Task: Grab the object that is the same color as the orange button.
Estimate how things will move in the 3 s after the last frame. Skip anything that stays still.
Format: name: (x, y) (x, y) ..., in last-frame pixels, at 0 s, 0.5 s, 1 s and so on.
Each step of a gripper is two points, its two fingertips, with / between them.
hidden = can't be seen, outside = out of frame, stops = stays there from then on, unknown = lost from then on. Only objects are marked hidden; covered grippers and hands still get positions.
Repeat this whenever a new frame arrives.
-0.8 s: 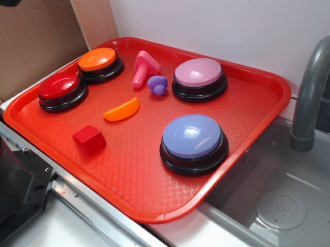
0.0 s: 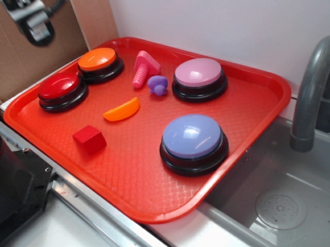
robot's right gripper: (34, 25)/(51, 40) (84, 67)/(96, 87) (111, 98)/(124, 119) (114, 115)/(127, 136) (122, 114)/(134, 131) (126, 117)/(134, 127) (109, 111)/(120, 119)

